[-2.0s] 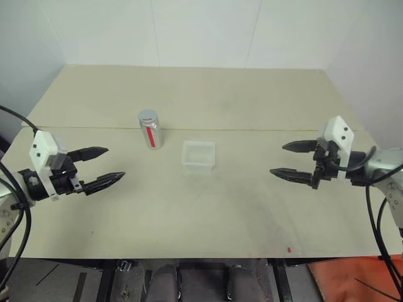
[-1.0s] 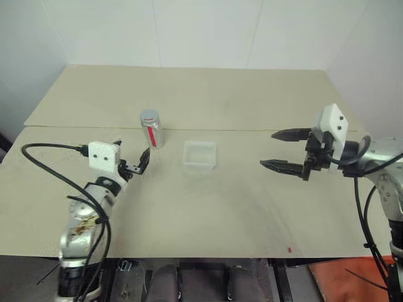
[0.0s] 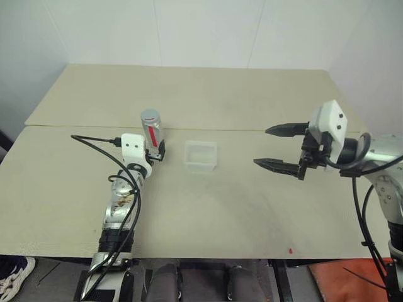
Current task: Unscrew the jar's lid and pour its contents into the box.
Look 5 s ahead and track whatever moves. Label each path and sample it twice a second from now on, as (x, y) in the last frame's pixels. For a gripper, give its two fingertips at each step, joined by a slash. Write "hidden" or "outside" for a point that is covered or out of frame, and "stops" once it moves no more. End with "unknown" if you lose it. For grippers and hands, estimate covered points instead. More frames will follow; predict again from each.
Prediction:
silver jar with red stripe: (153, 131) (153, 131) (153, 131) (153, 131) (159, 133) (165, 135) (182, 144) (192, 149) (194, 149) (195, 157) (198, 170)
grey lid with red mark: (150, 116) (150, 116) (150, 116) (150, 116) (156, 118) (165, 120) (182, 126) (193, 129) (194, 129) (197, 137) (201, 152)
left gripper: (136, 137)/(163, 140) (140, 132)/(167, 134) (143, 130)/(169, 131) (144, 128)/(171, 130) (152, 128)/(175, 132) (161, 128)/(180, 135) (186, 135)/(196, 151) (199, 140)/(206, 160) (200, 140)/(206, 160) (202, 147)/(207, 170) (206, 159)/(207, 186)
right gripper: (265, 131)/(253, 160) (266, 131)/(254, 160) (264, 133)/(252, 163) (264, 133)/(252, 163) (261, 131)/(248, 161) (257, 128)/(243, 158) (217, 114)/(202, 143) (193, 109)/(177, 135) (189, 111)/(173, 134) (184, 123)/(180, 144) (183, 136)/(190, 164)

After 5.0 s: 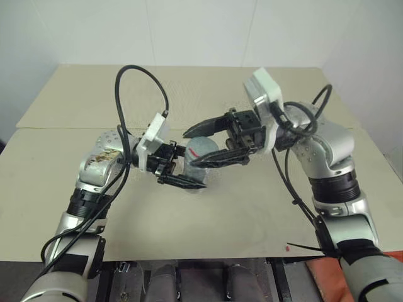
silver jar with red stripe: (198, 170) (193, 172) (181, 154) (188, 145) (195, 141) (197, 140) (199, 159) (200, 169) (190, 158) (182, 147) (190, 138)
grey lid with red mark: (201, 152) (196, 152) (181, 134) (188, 126) (195, 122) (197, 121) (201, 138) (203, 146) (190, 136) (182, 126) (190, 120)
left gripper: (206, 159)/(207, 186) (203, 162)/(203, 191) (188, 143)/(195, 165) (192, 135)/(203, 153) (196, 131)/(211, 146) (197, 129)/(213, 144) (203, 149)/(212, 170) (206, 158)/(212, 184) (195, 148)/(203, 172) (182, 138)/(196, 155) (185, 132)/(202, 145)
right gripper: (183, 136)/(190, 164) (173, 147)/(187, 184) (203, 120)/(194, 148) (203, 112)/(188, 135) (198, 108)/(179, 127) (192, 109)/(175, 123) (184, 126)/(180, 147) (181, 138)/(189, 168) (190, 132)/(191, 166) (203, 120)/(192, 146) (200, 110)/(179, 128)

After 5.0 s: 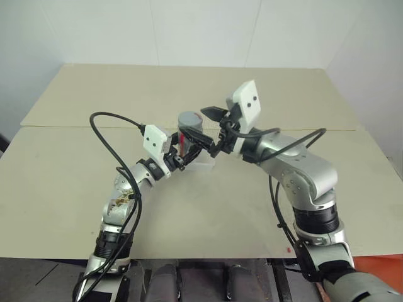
silver jar with red stripe: (190, 138) (192, 140) (193, 140) (197, 156) (200, 167) (196, 161) (181, 147) (181, 137) stops
grey lid with red mark: (190, 120) (192, 122) (193, 123) (198, 135) (201, 145) (196, 140) (180, 126) (181, 120) stops
left gripper: (185, 132)/(202, 145) (187, 134)/(205, 147) (188, 135)/(206, 148) (198, 146)/(212, 166) (204, 156)/(213, 181) (198, 149)/(209, 174) (179, 136)/(194, 154) (176, 130)/(195, 143) stops
right gripper: (200, 110)/(179, 128) (195, 109)/(174, 127) (191, 112)/(176, 124) (188, 122)/(182, 141) (184, 132)/(186, 158) (184, 134)/(186, 165) (200, 126)/(188, 149) (199, 107)/(177, 125) (191, 110)/(168, 124) (191, 110)/(168, 125) (193, 112)/(171, 127)

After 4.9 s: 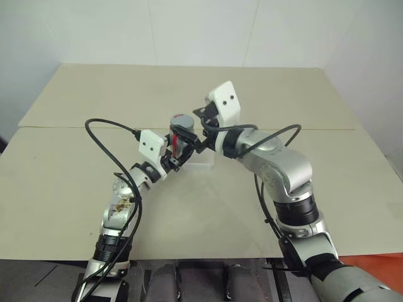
right gripper: (193, 111)/(170, 126) (195, 113)/(173, 129) (191, 109)/(168, 124) (188, 106)/(165, 120) (190, 106)/(166, 121) (195, 106)/(171, 123) (196, 106)/(174, 124) (210, 106)/(188, 123) (216, 106)/(194, 123) (188, 103)/(165, 122) (188, 102)/(165, 119)

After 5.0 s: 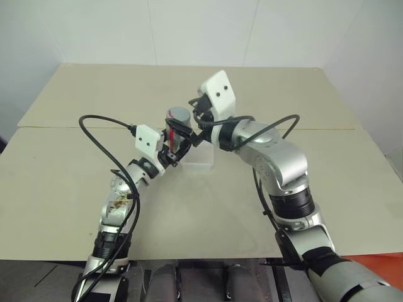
silver jar with red stripe: (179, 132) (180, 132) (180, 132) (178, 133) (180, 134) (180, 135) (179, 136) (176, 145) (169, 143) (158, 123) (158, 116)
grey lid with red mark: (179, 115) (180, 115) (179, 116) (178, 116) (179, 117) (181, 117) (182, 116) (193, 108) (217, 108) (249, 149) (251, 157)
left gripper: (174, 126)/(193, 136) (175, 126)/(194, 136) (175, 126)/(194, 137) (174, 126)/(193, 137) (175, 127)/(194, 138) (176, 128)/(195, 140) (175, 129)/(194, 142) (174, 137)/(190, 151) (167, 135)/(184, 150) (157, 116)/(175, 131) (157, 108)/(174, 124)
right gripper: (188, 102)/(165, 119) (192, 103)/(169, 120) (197, 103)/(174, 121) (198, 102)/(176, 120) (190, 104)/(168, 121) (183, 105)/(163, 121) (182, 105)/(167, 119) (193, 98)/(178, 111) (217, 98)/(201, 109) (251, 140)/(236, 146) (254, 141)/(235, 152)

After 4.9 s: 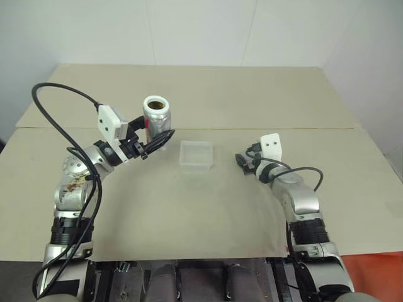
silver jar with red stripe: (157, 122) (159, 91) (185, 109) (201, 118) (182, 111) (164, 110) (162, 126) (159, 141) stops
small brown pill: hidden hidden hidden (210, 159) (205, 156) stops
left gripper: (157, 116)/(174, 130) (156, 78)/(171, 98) (190, 98)/(200, 111) (210, 108)/(216, 116) (184, 100)/(198, 113) (160, 100)/(180, 114) (156, 118)/(180, 130) (152, 136)/(181, 145) (146, 143)/(171, 155) (139, 145)/(156, 165) (136, 143)/(145, 172)
right gripper: (254, 144)/(236, 154) (254, 129)/(234, 144) (253, 134)/(238, 154) (252, 138)/(241, 160) (251, 140)/(240, 160) (249, 141)/(239, 160) (249, 142)/(239, 163) (248, 144)/(238, 166) (248, 144)/(238, 166) (250, 145)/(241, 168) (255, 147)/(247, 171)

